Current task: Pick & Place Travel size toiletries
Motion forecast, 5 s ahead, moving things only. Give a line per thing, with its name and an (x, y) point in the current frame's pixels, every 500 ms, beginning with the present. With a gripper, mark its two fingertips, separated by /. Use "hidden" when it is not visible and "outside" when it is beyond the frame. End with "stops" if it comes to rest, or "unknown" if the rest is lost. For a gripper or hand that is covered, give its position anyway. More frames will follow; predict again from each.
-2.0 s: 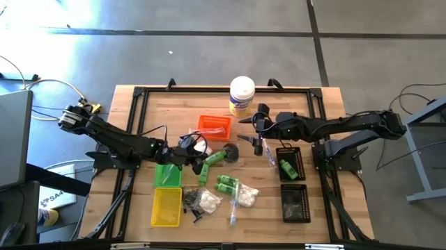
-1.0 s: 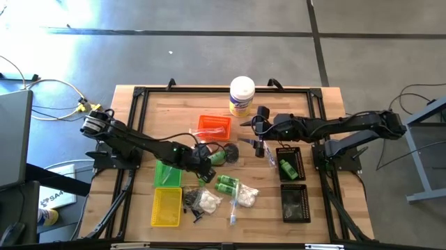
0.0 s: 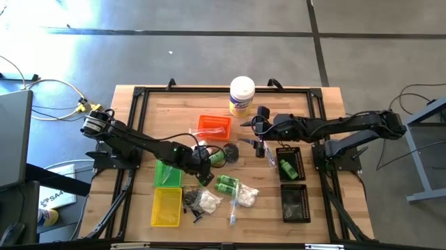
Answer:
small green bottle: (203, 174) (203, 174) (202, 174) (201, 174) (201, 174) (202, 174) (202, 174) (202, 174) (201, 171) (205, 156) (207, 144)
robot's left gripper: (201, 167)/(209, 175) (202, 165)/(210, 172) (201, 168)/(210, 175) (201, 171)/(210, 178) (201, 171)/(209, 178) (200, 171)/(209, 178) (201, 172)/(207, 177) (201, 172)/(207, 177) (203, 169)/(208, 175) (204, 154)/(208, 160) (206, 138)/(211, 145)

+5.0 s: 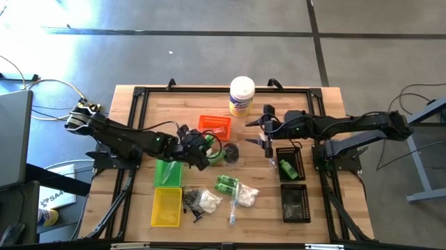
small green bottle: (207, 144) (208, 143) (210, 146) (212, 150) (210, 160) (209, 170) (208, 176) stops
robot's left gripper: (206, 138)/(211, 145) (210, 139)/(215, 146) (212, 140)/(215, 148) (212, 142)/(216, 149) (212, 147)/(216, 154) (210, 170)/(214, 176) (208, 174)/(212, 180) (205, 172)/(211, 180) (198, 166)/(203, 172) (175, 152)/(181, 158) (169, 157)/(176, 164)

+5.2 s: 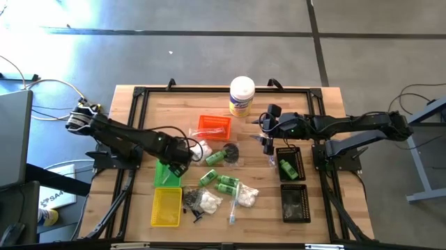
wrapped toothbrush: (171, 167) (173, 168) (172, 166) (172, 157) (176, 144) (180, 134) hidden (214, 116) (217, 122) stops
robot's left gripper: (169, 158)/(176, 164) (169, 163)/(175, 168) (172, 164)/(174, 166) (173, 159)/(174, 160) (180, 133)/(181, 134) (194, 117)/(194, 118) (209, 112)/(210, 113) (218, 113)/(218, 114) (218, 119)/(219, 121) (217, 117)/(220, 123) (218, 113)/(221, 119)
robot's right gripper: (250, 135)/(252, 124) (250, 136)/(252, 124) (250, 136)/(252, 124) (250, 135)/(252, 124) (250, 135)/(252, 124) (249, 135)/(251, 123) (252, 134)/(254, 122) (258, 133)/(261, 121) stops

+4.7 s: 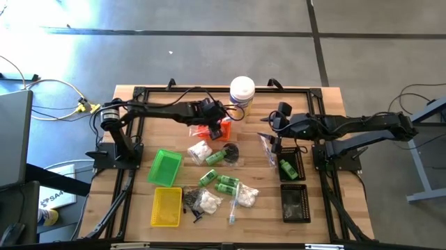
robot's left gripper: (217, 115)/(219, 123) (222, 117)/(223, 121) (232, 138)/(232, 139) (234, 142)/(235, 143) (235, 155)/(235, 156) (222, 155)/(222, 156) (202, 158)/(202, 159) (192, 162)/(191, 163) (191, 164)/(191, 165) (185, 161)/(185, 162) (182, 160)/(182, 161)
robot's right gripper: (258, 133)/(261, 121) (256, 131)/(259, 119) (256, 131)/(259, 119) (255, 130)/(258, 118) (255, 129)/(258, 117) (254, 129)/(258, 117) (254, 128)/(257, 116) (252, 121)/(256, 109) (243, 128)/(246, 116) (232, 132)/(234, 120) (230, 131)/(232, 118)

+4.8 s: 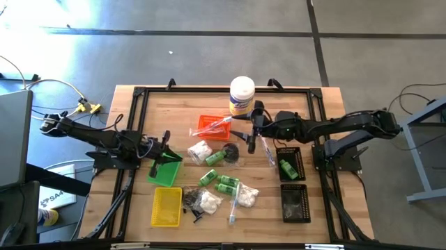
robot's right gripper: (230, 131)/(233, 118) (230, 139)/(230, 126) (234, 157)/(232, 145) (226, 147)/(227, 135) (228, 150)/(229, 138) (228, 154)/(229, 142) (231, 157)/(232, 146) (232, 159)/(233, 147) (231, 163)/(233, 152) (234, 169)/(236, 160) (241, 178)/(242, 171)

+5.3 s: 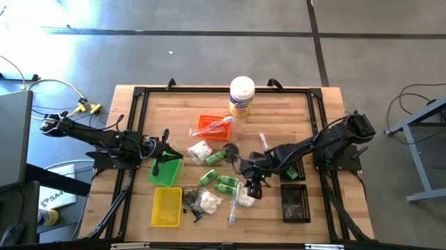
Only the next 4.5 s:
bag of cotton balls: (246, 196) (246, 196) (245, 197) (245, 196) (249, 191) (255, 184) (264, 183) (279, 191) (289, 197) (291, 202)
robot's right gripper: (245, 186)/(246, 178) (248, 195)/(249, 181) (249, 202)/(250, 190) (250, 199)/(250, 192) (252, 195)/(252, 194) (256, 183)/(256, 183) (269, 177)/(269, 177) (287, 184)/(287, 184) (296, 192)/(296, 192) (298, 194)/(298, 194)

